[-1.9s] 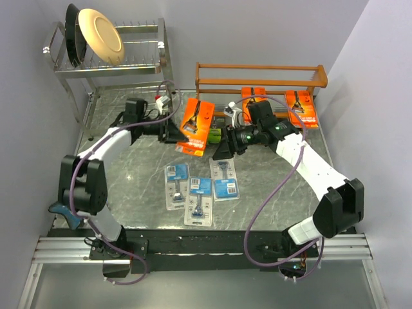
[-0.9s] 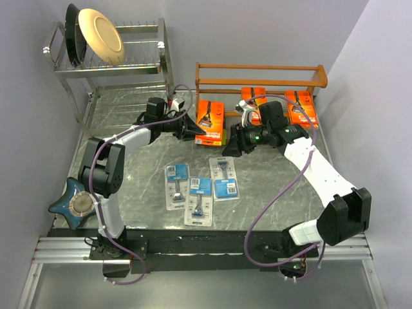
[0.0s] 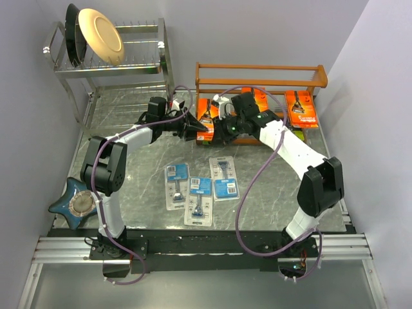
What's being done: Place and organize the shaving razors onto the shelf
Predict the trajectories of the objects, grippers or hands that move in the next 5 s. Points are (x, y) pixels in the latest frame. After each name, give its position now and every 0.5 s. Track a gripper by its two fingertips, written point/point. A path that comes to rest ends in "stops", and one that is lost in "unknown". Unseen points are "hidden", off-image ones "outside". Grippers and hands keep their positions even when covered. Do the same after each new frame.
orange razor box: (210, 120) (211, 117) (210, 115) (210, 114) (211, 112) (213, 109) stops
robot's left gripper: (205, 136)/(207, 129) (203, 136)/(207, 127) (201, 134)/(204, 124) (201, 134)/(204, 124) (201, 134)/(204, 124) (201, 134)/(204, 124) (201, 134)/(204, 124) (197, 136)/(200, 126) (195, 137)/(199, 127) (192, 139)/(196, 130) (191, 143)/(195, 133)
robot's right gripper: (212, 143)/(214, 142) (211, 134)/(212, 133) (206, 137)/(207, 136) (207, 144)/(207, 144) (209, 137)/(209, 137) (214, 131)/(214, 131) (215, 134)/(215, 134) (227, 126)/(227, 126) (230, 110)/(230, 110) (228, 110)/(228, 110) (226, 107)/(226, 107)

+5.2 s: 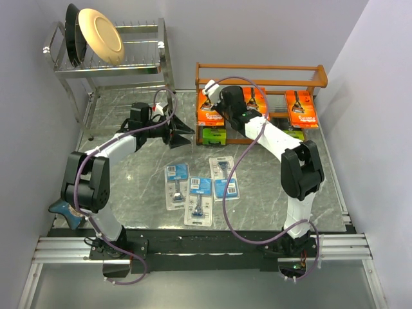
blue razor blister pack: (177, 186) (177, 186) (177, 186) (177, 186) (177, 186) (174, 187) (170, 191) stops
blue razor blister pack: (199, 201) (199, 201) (199, 201) (199, 201) (199, 201) (200, 201) (219, 151) (261, 78) (298, 61) (301, 64) (299, 64)
robot's left gripper: (190, 142)/(194, 132) (172, 147)/(179, 134) (155, 160)/(167, 150) (133, 165)/(145, 152) (131, 171)/(142, 156) (132, 175)/(142, 159) (134, 172)/(143, 156) (141, 161)/(151, 147) (144, 165)/(153, 151) (144, 168)/(154, 154) (144, 169)/(153, 156)
robot's right gripper: (226, 107)/(226, 107) (227, 104)/(228, 102) (218, 180)/(217, 162) (196, 190)/(201, 183) (196, 202)/(205, 199) (197, 202)/(200, 201) (205, 170)/(206, 170) (271, 64)/(273, 64) (301, 66)/(304, 66) (299, 69)/(301, 69) (298, 66)/(301, 66)

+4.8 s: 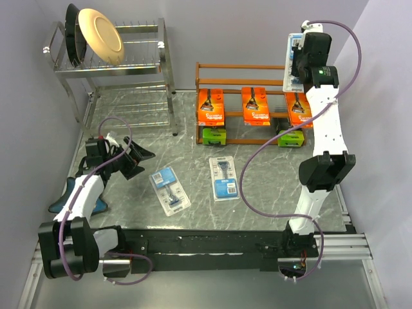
blue razor blister pack: (300, 63) (299, 66) (299, 68) (298, 71) (303, 71) stops
robot's left gripper: (144, 168)/(154, 155) (142, 170)/(151, 156) (141, 170)/(151, 156) (141, 171)/(150, 157) (140, 174)/(149, 159) (140, 173)/(148, 158) (140, 172)/(148, 157) (138, 167)/(147, 153) (136, 169)/(146, 156) (127, 170)/(136, 155) (120, 171)/(127, 156)
robot's right gripper: (299, 67)/(301, 67) (298, 67)/(300, 67) (297, 67)/(299, 67) (296, 69)/(299, 69) (301, 70)/(304, 70) (301, 70)/(306, 69) (298, 73)/(312, 70) (238, 98)/(257, 88) (230, 177)/(228, 163) (229, 177)/(219, 169) (228, 175)/(221, 170)

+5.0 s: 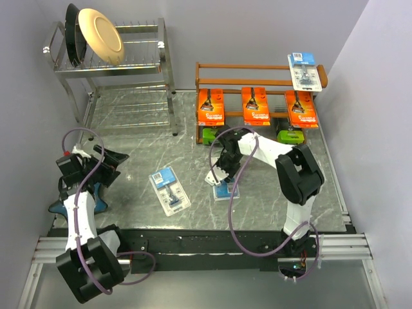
blue razor blister pack: (225, 178) (229, 176) (230, 194) (227, 163) (240, 81) (260, 65) (261, 63) (260, 68) (260, 68) (259, 69) (259, 72)
robot's left gripper: (119, 172)/(127, 156) (115, 173)/(122, 156) (119, 171)/(124, 154) (126, 171)/(130, 153) stops
robot's right gripper: (228, 175)/(222, 170) (233, 174)/(230, 172) (232, 195)/(231, 193) (215, 164)/(216, 162) (243, 71)/(245, 70) (259, 65)/(262, 65) (259, 63)/(261, 63) (259, 64)/(261, 64) (258, 65)/(261, 65) (255, 68)/(258, 68) (255, 70)/(261, 70)

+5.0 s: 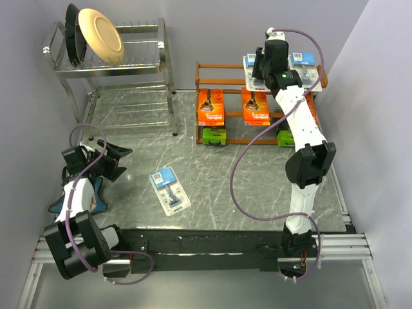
blue razor blister pack: (170, 191) (170, 191) (170, 191) (170, 191) (170, 191) (172, 190) (173, 188) (189, 137) (204, 68) (209, 55) (218, 57)
robot's left gripper: (126, 167)/(131, 150) (127, 166)/(133, 149) (158, 168)/(173, 158) (166, 180)/(179, 176) (166, 189)/(175, 186) (170, 191)/(174, 190) (171, 187)/(172, 187) (183, 162)/(184, 162) (202, 64)/(204, 64) (207, 61)/(208, 62) (215, 63)/(217, 64)
robot's right gripper: (255, 70)/(261, 70) (271, 56)/(284, 57) (267, 103)/(284, 100) (261, 130)/(277, 127) (259, 130)/(275, 128) (259, 132)/(275, 129) (260, 136)/(276, 133) (263, 135)/(279, 132) (268, 133)/(285, 131) (271, 139)/(287, 138) (271, 140)/(288, 139)

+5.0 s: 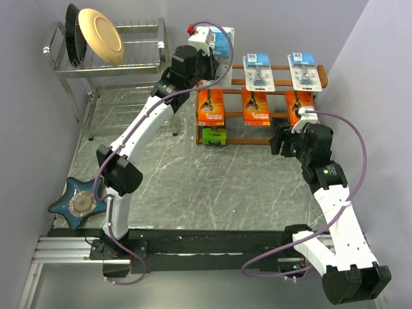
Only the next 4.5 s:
blue razor blister pack: (218, 57) (215, 59) (215, 65) (215, 69) stops
robot's left gripper: (215, 62)/(217, 63) (212, 64)/(214, 65) (214, 68)/(217, 69) (210, 64)/(216, 65) (210, 64)/(217, 65) (212, 65)/(217, 66) (209, 66)/(217, 67) (212, 67)/(215, 67) (204, 66)/(214, 65) (198, 56)/(222, 54)
robot's right gripper: (271, 140)/(287, 139) (272, 139)/(289, 139) (275, 140)/(292, 140) (275, 141)/(292, 141) (275, 141)/(292, 141) (275, 142)/(292, 143) (276, 143)/(293, 144) (276, 143)/(293, 144) (278, 142)/(295, 144) (277, 136)/(295, 137)

